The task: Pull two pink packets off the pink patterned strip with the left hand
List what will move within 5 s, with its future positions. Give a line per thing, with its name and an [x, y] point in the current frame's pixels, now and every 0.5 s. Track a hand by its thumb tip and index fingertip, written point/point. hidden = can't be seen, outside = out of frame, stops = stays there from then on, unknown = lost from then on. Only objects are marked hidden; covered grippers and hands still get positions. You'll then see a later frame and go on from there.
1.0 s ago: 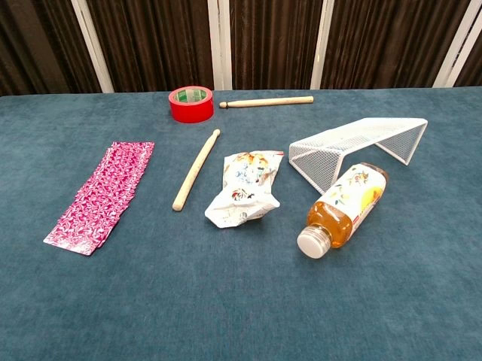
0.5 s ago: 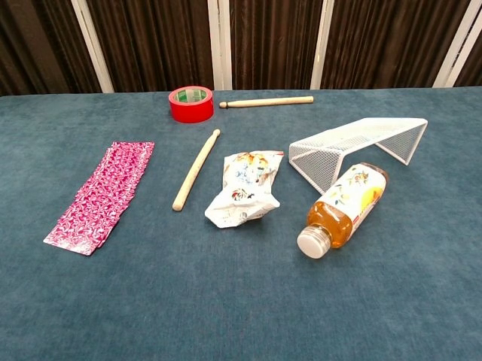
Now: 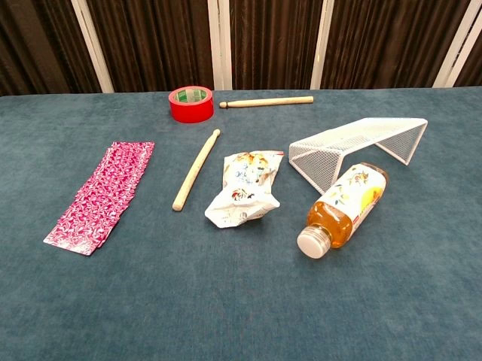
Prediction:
pink patterned card: [78, 233] [78, 233] [78, 233] [78, 233] [81, 240] [61, 250] [38, 267] stops
pink patterned card: [85, 228] [85, 228] [85, 228] [85, 228] [85, 228] [85, 228] [85, 228] [85, 228] [85, 228] [84, 228] [71, 226]
left robot hand: outside outside [0, 235]/[51, 201] [23, 253]/[75, 224] [35, 265]/[87, 238] [11, 281]/[67, 248] [0, 297]/[44, 264] [0, 242]/[50, 210] [31, 247]/[82, 217] [39, 254]/[90, 225] [28, 255]/[77, 225]

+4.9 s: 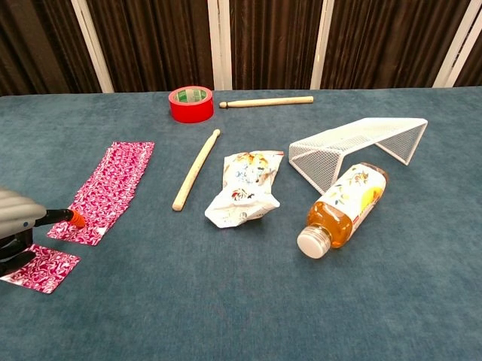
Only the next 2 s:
pink patterned card: [80, 226] [36, 226] [3, 224] stops
left robot hand: [35, 254]/[85, 226] [0, 256]/[43, 224] outside [0, 214]/[19, 182] outside

